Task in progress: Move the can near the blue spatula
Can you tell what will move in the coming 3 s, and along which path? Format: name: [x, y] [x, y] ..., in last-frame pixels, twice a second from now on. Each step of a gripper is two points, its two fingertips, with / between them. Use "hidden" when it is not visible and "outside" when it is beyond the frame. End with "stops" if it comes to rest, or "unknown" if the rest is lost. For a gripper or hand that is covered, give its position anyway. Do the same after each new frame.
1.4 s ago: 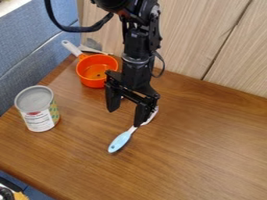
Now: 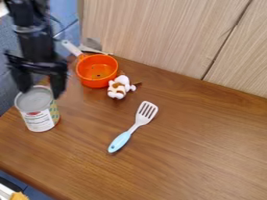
silver can with label: [38, 109] [38, 109] [38, 109] [42, 115] [49, 127] [55, 138] [55, 138]
black robot gripper: [25, 92]/[56, 99] [9, 91]/[31, 93] [0, 94]/[19, 92] [3, 108]/[32, 103] [13, 120]/[48, 116] [27, 125]/[62, 124] [28, 123]/[63, 121]

